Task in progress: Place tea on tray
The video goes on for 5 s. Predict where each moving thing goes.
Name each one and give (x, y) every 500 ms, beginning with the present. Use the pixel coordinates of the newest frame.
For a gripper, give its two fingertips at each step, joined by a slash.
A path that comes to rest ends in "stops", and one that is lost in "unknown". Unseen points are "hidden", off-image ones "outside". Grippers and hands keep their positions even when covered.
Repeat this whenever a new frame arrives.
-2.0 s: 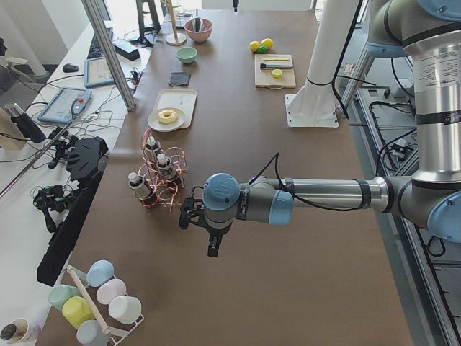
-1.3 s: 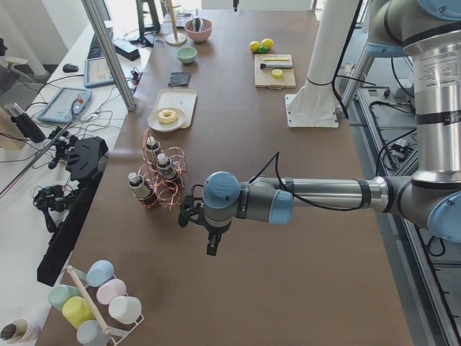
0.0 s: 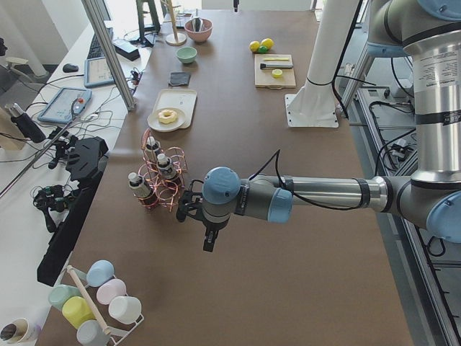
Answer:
tea bottle with white cap: (169, 172) (169, 172) (169, 172) (169, 172) (169, 172) (169, 172) (169, 172) (169, 172) (169, 172) (168, 169) (166, 160)
robot's left gripper: (209, 245)/(216, 219) (209, 246)/(216, 220) (201, 241)/(211, 216) (193, 239)/(206, 216) (179, 210)/(191, 187) (172, 180)/(182, 161) (167, 163)/(175, 148) (163, 163)/(170, 150) (161, 165)/(168, 153) (160, 163)/(165, 155) (154, 156)/(157, 150)
robot's right gripper: (236, 14)/(237, 7) (236, 14)/(237, 7) (236, 14)/(237, 8) (229, 12)/(228, 6) (223, 13)/(221, 7) (223, 20)/(220, 14) stops

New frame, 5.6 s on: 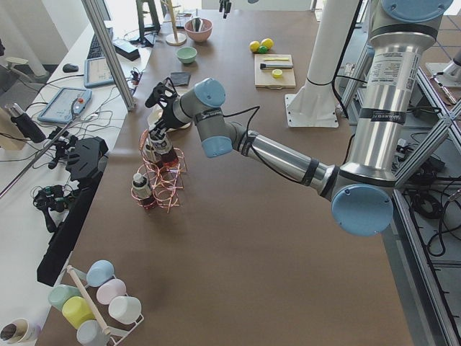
tea bottle with white cap: (164, 149) (181, 126) (198, 102) (208, 98) (217, 97) (224, 96) stops
robot's left gripper: (152, 135)/(156, 128) (161, 108)/(166, 102) (191, 88)/(195, 84) (210, 79)/(214, 76) (220, 81)/(224, 78) (221, 82)/(225, 79) (218, 80)/(226, 72) (207, 92)/(217, 82) (204, 144)/(214, 130) (201, 206)/(213, 189) (200, 249)/(213, 230)
robot's right gripper: (224, 20)/(220, 15) (224, 20)/(220, 15) (223, 20)/(219, 14) (223, 20)/(219, 14) (223, 20)/(219, 14) (223, 20)/(219, 14) (223, 20)/(219, 14) (217, 21)/(213, 16) (209, 38)/(207, 34) (213, 55)/(210, 50) (221, 66)/(219, 59)

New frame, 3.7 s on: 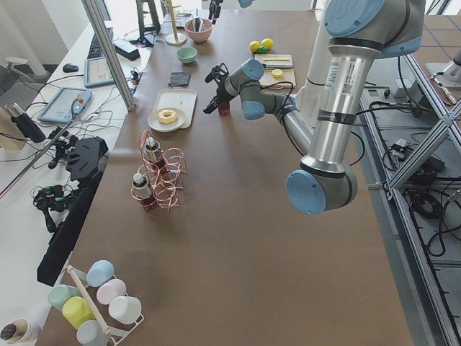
tea bottle with white cap: (224, 96) (224, 96) (224, 96) (224, 96) (224, 96) (224, 96) (224, 96) (224, 96) (224, 97) (223, 97) (216, 90)
robot's left gripper: (205, 113)/(215, 101) (205, 172)/(215, 157) (199, 230)/(213, 212) (201, 256)/(214, 236) stops
robot's right gripper: (213, 26)/(209, 22) (209, 47)/(207, 43) (217, 61)/(215, 55) (223, 72)/(222, 64) (223, 81)/(223, 72) (222, 83)/(222, 74) (222, 84)/(221, 75) (221, 84)/(221, 76) (221, 85)/(220, 78) (220, 86)/(220, 80) (216, 81)/(216, 77)

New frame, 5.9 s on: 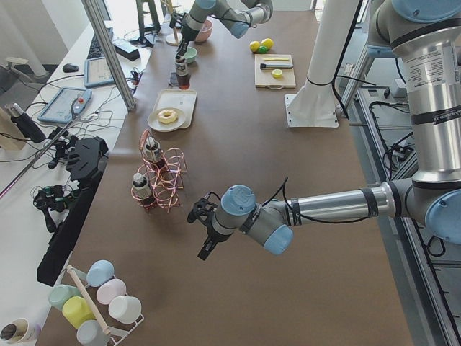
tea bottle with white cap: (182, 73) (179, 77) (175, 80) (172, 84) stops
robot's left gripper: (203, 255)/(216, 235) (202, 254)/(215, 234) (201, 254)/(214, 234) (201, 254)/(214, 234) (201, 254)/(214, 234) (202, 251)/(216, 231) (203, 250)/(216, 230) (202, 249)/(216, 229) (207, 251)/(220, 230) (213, 253)/(222, 230) (201, 248)/(210, 224)
robot's right gripper: (178, 60)/(178, 56) (166, 69)/(166, 65) (165, 71)/(166, 67) (166, 72)/(167, 68) (163, 66)/(165, 58) (176, 36)/(177, 29) (208, 20)/(206, 12) (228, 12)/(226, 4) (236, 11)/(236, 4) stops

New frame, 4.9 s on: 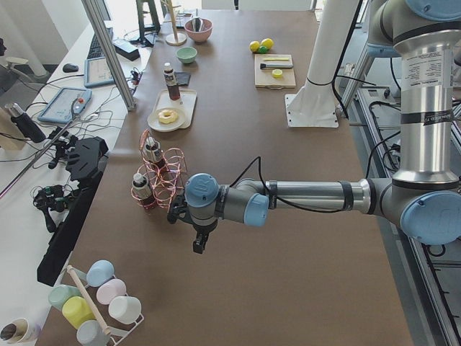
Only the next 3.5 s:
robot's left gripper: (202, 248)/(211, 224) (209, 263)/(219, 237) (213, 273)/(222, 246) (214, 275)/(223, 249) stops

